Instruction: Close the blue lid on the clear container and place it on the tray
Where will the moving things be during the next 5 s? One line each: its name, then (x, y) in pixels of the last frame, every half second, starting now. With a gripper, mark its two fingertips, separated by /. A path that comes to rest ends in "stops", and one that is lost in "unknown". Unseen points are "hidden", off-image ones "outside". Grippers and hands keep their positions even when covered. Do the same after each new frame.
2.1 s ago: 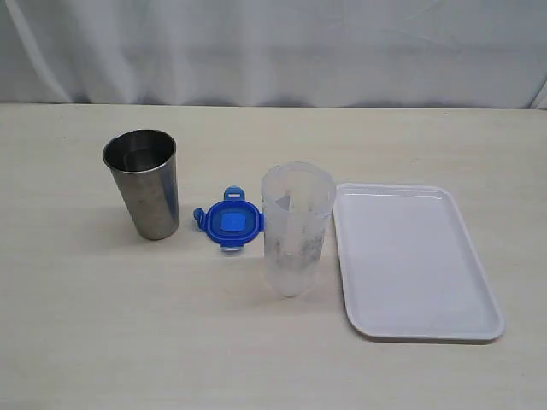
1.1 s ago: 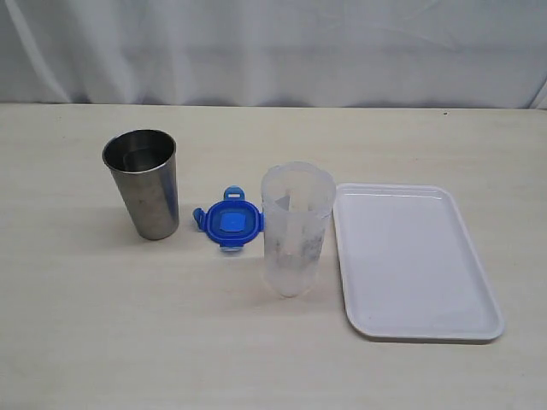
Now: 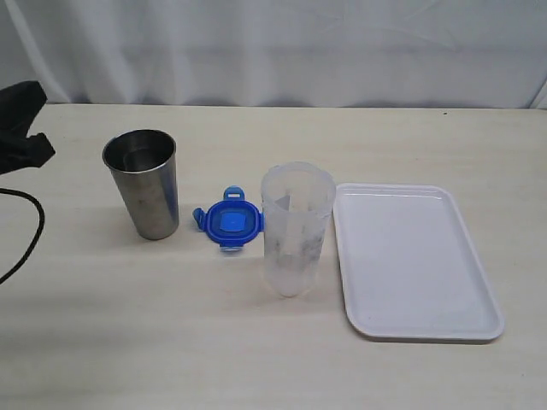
stainless steel cup: (144, 183) (144, 183) (144, 183) (145, 183) (145, 183) (144, 182) (179, 141) (215, 107) (262, 101) (272, 99) (275, 93)
robot's left gripper: (42, 92)/(42, 92) (62, 155)/(122, 174) (95, 176)/(147, 205) (131, 172)/(175, 203) (138, 165)/(183, 191) (143, 167)/(180, 188) (146, 144)/(185, 168) (223, 87)/(262, 118) (259, 83)/(298, 117) (266, 80)/(301, 125) (269, 76)/(300, 126)

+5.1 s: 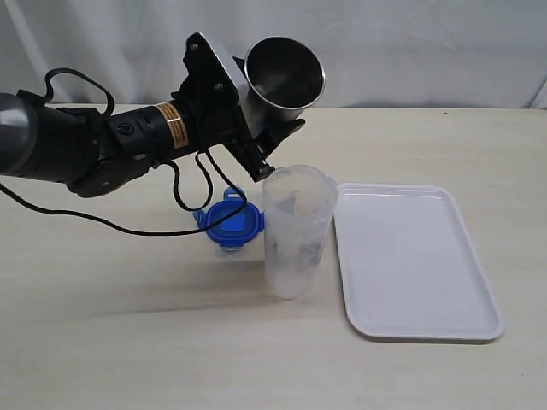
stainless steel cup: (275, 91) (270, 81) (262, 85) (266, 90) (269, 96) (272, 101) (273, 104) (271, 103) (258, 90) (215, 76) (152, 62)
robot's left gripper: (272, 69)/(304, 120) (257, 53)/(291, 103) (257, 61)/(286, 114) (262, 65)/(289, 121) (271, 72)/(290, 132) (273, 71)/(287, 133) (275, 70)/(286, 133) (275, 70)/(286, 133) (264, 79)/(286, 135) (177, 59)/(219, 81) (149, 52)/(190, 65)

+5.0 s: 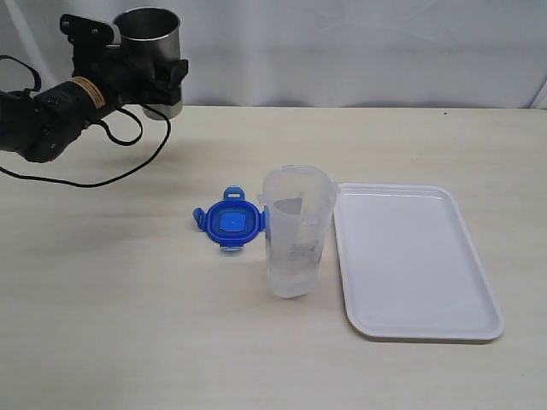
stainless steel cup: (152, 62) (161, 97) (161, 106) (164, 108) stops
robot's left gripper: (149, 52)/(190, 65) (152, 86)/(190, 91) (156, 96)/(193, 102) (160, 99)/(198, 108) (160, 100)/(199, 109) (160, 101)/(200, 111) (163, 111)/(203, 127) (150, 119)/(191, 135) (129, 142)/(172, 160) (101, 148)/(151, 166) (44, 189)/(104, 191)

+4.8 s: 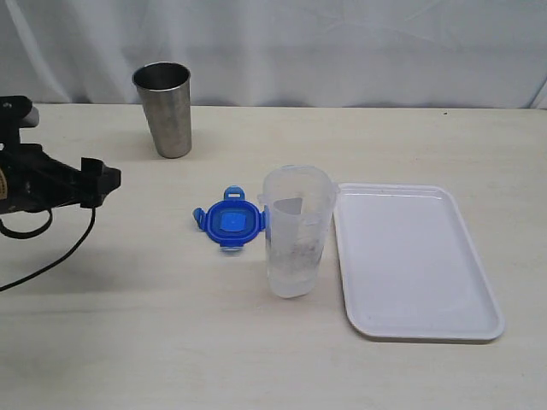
robot's left gripper: (62, 173)/(119, 177) (37, 202)/(99, 192) (44, 187)/(108, 183) (6, 102)/(76, 113) (37, 59)/(83, 64) (46, 50)/(66, 51) (74, 186)/(91, 186) (140, 198)/(160, 197) (176, 215)/(202, 214) (195, 217)/(220, 215) (196, 221)/(219, 220)

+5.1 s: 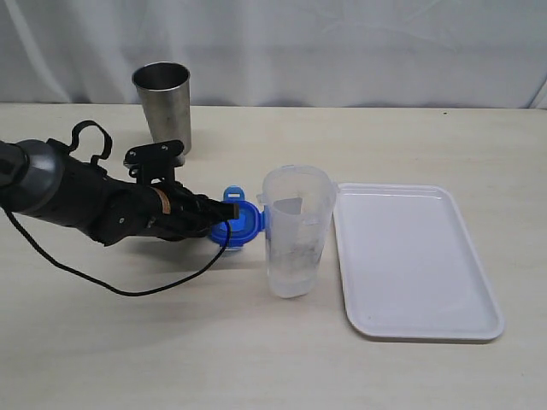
blue lid: (232, 220) (235, 220) (224, 183) (239, 139) (268, 123) (277, 133) (285, 129) (292, 125) (301, 112) (270, 104) (295, 132)
robot's left gripper: (199, 221)/(217, 220) (207, 218)/(209, 218) (207, 164)/(209, 164) (208, 113)/(211, 113) (242, 79)/(244, 81) (259, 107)/(261, 110) (277, 98)/(278, 101) (283, 92)/(284, 95) (291, 77)/(292, 80) (262, 72)/(263, 75) (291, 106)/(292, 109)

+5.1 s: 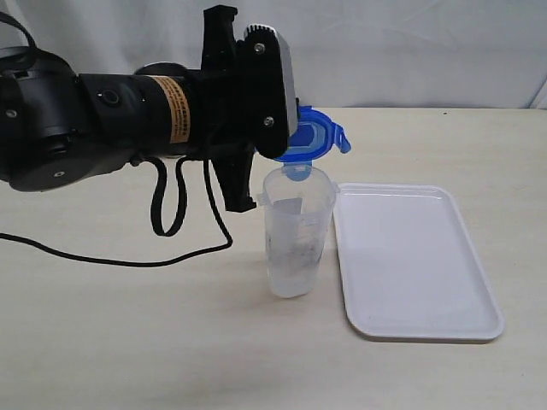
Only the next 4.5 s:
blue lid: (300, 138) (290, 143) (292, 137) (287, 128) (282, 124) (286, 128) (281, 130) (272, 129) stops
robot's left gripper: (293, 108)/(293, 111) (287, 117)/(287, 120) (292, 113)/(292, 116) (276, 111)/(276, 114) (274, 96)/(274, 99) (282, 107)/(282, 110) (268, 97)/(269, 100) (263, 94)/(264, 97) (264, 83)/(265, 86) (258, 94)/(259, 97)

